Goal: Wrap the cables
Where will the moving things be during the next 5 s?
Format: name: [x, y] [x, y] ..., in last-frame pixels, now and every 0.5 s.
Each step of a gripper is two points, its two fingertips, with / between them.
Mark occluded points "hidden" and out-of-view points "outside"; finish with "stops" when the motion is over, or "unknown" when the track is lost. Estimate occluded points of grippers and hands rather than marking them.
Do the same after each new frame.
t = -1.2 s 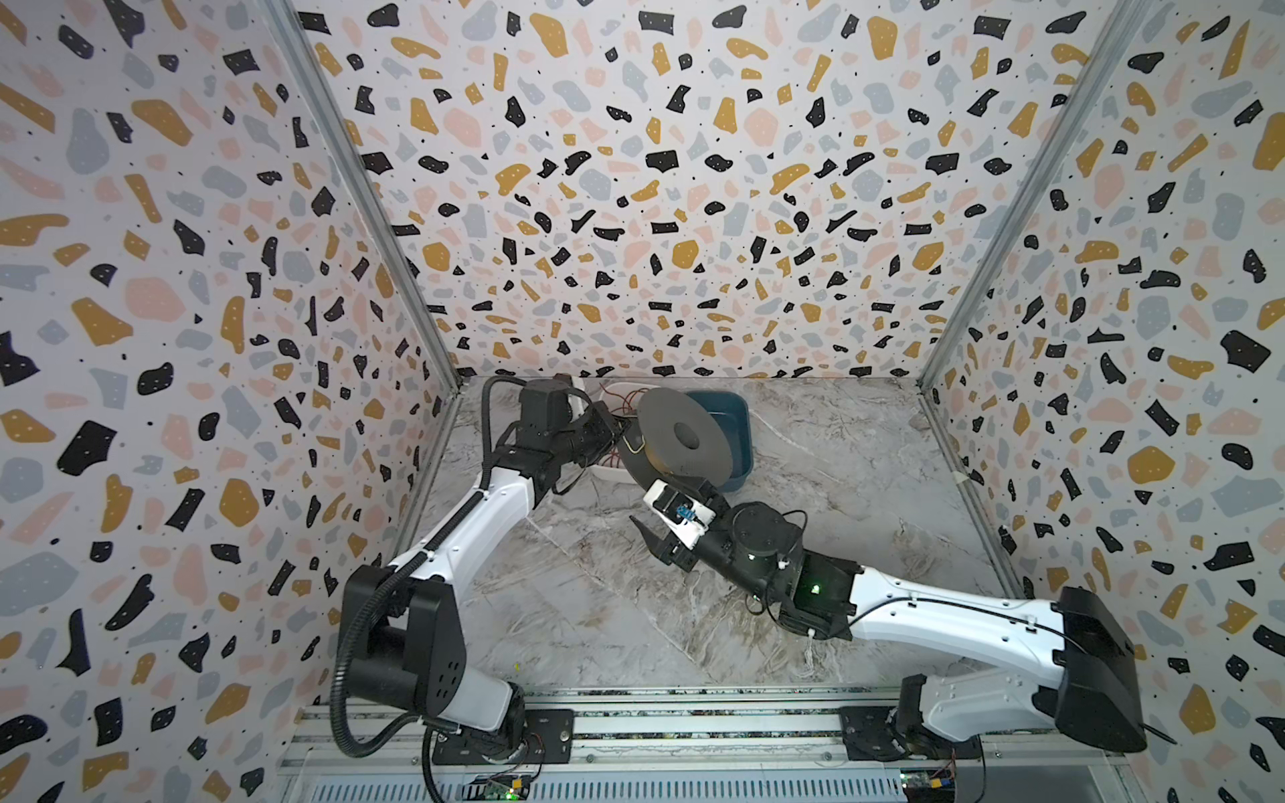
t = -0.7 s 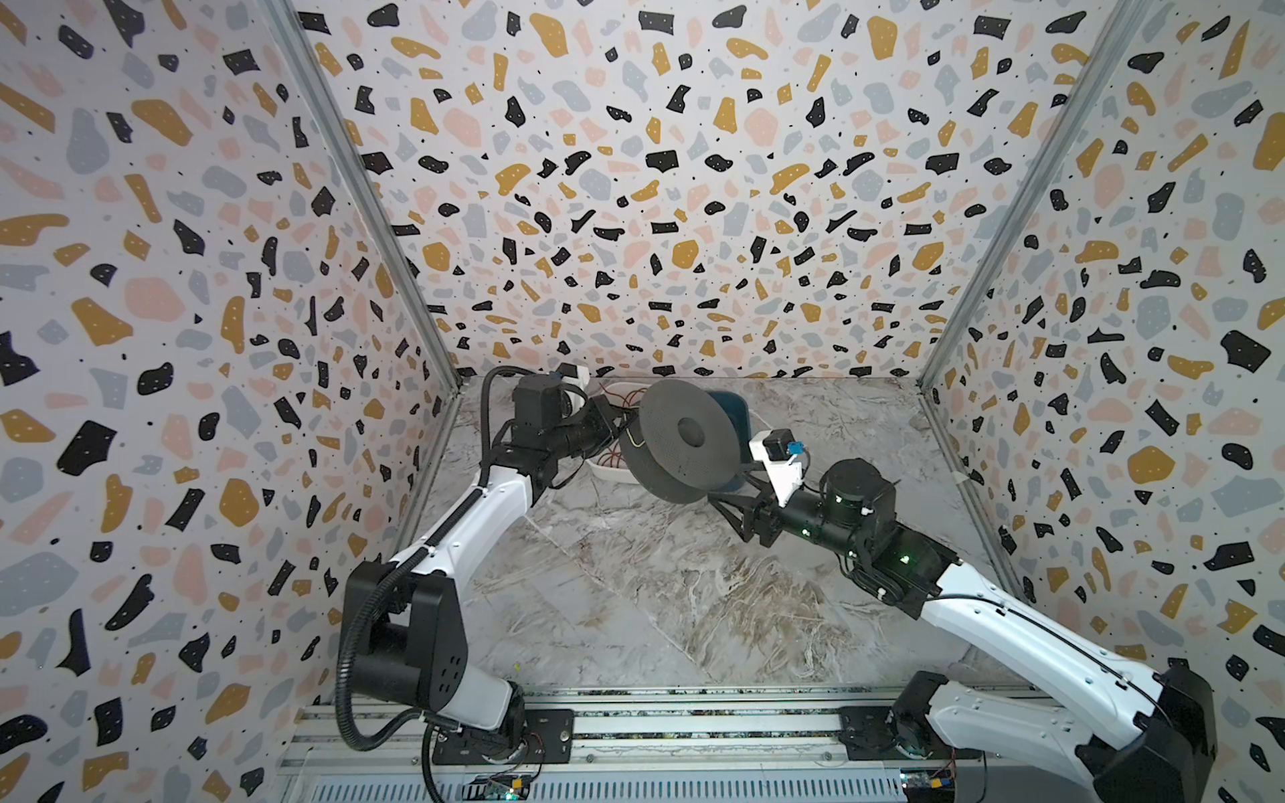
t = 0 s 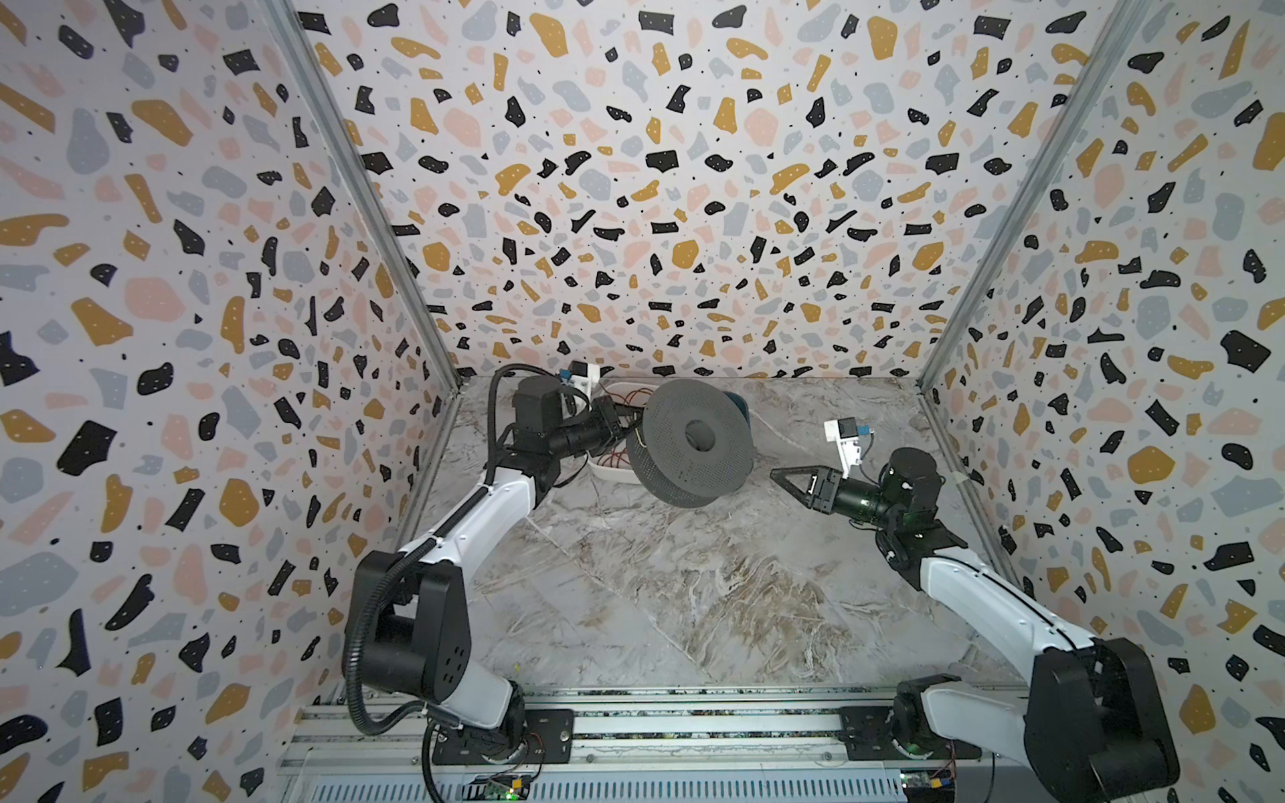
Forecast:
grey cable spool: [691, 442] [695, 444] [695, 450] [690, 445] [692, 454] [705, 474] [715, 507] [725, 530] [733, 537] stops
robot's left gripper: [644, 413]/[644, 412] [648, 413]/[648, 412] [648, 420]/[648, 420] [645, 417]/[646, 416] [642, 434]/[647, 428] [639, 443]/[648, 434] [628, 463]/[642, 452] [618, 455]/[637, 443] [606, 459]/[634, 445] [584, 445]/[623, 431] [527, 447]/[575, 437]
robot's right gripper: [771, 475]/[776, 475] [761, 464]/[761, 467] [749, 459]/[748, 461] [745, 452]/[744, 453] [749, 447]/[748, 448] [757, 462]/[757, 464] [765, 489]/[765, 491] [775, 516]/[774, 517] [781, 528]/[781, 529] [790, 522]/[800, 536] [815, 476]/[847, 492]

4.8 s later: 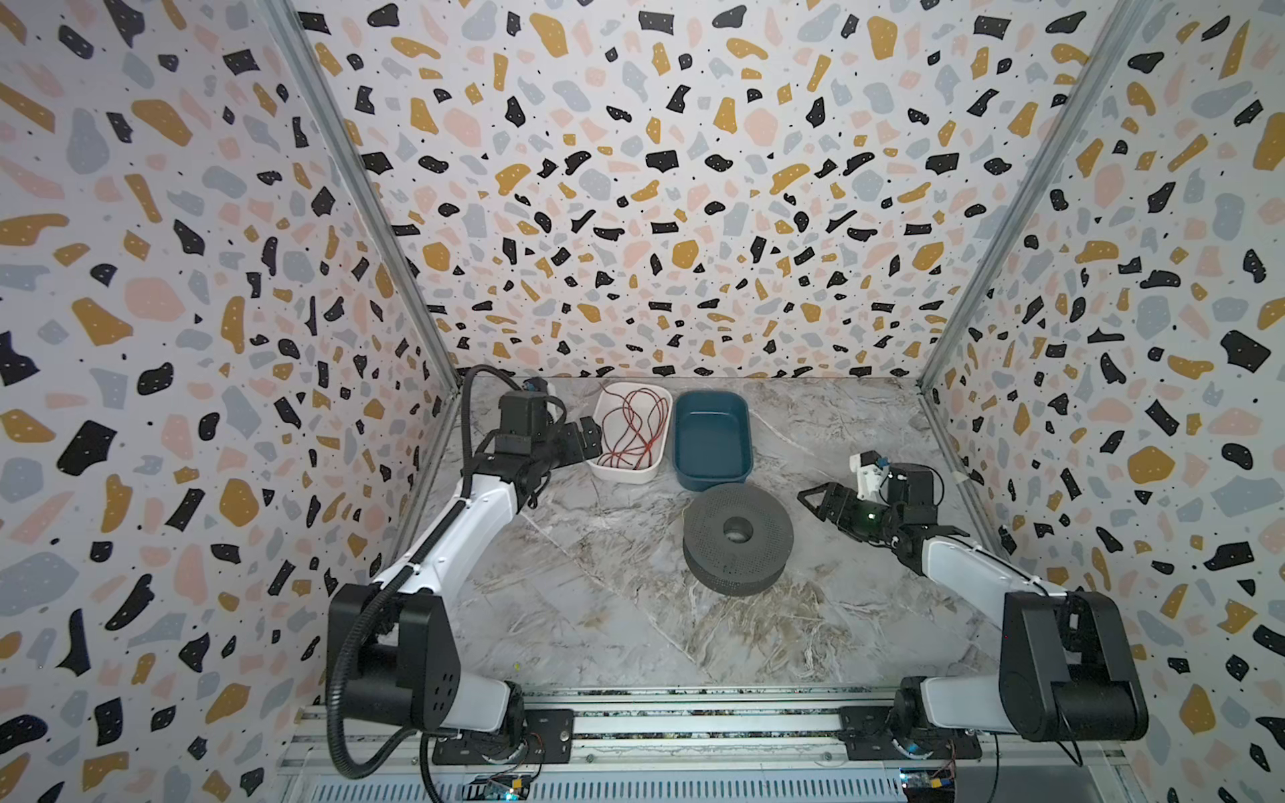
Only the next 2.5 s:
robot's left gripper: [553, 439]/[598, 427] [500, 481]/[550, 473] [481, 496]/[533, 488] [472, 505]/[524, 492] [462, 506]/[512, 487] unknown
robot's right gripper: [802, 494]/[826, 508] [838, 454]/[879, 469] [846, 479]/[896, 485] [845, 499]/[897, 501] [853, 490]/[904, 494] unknown

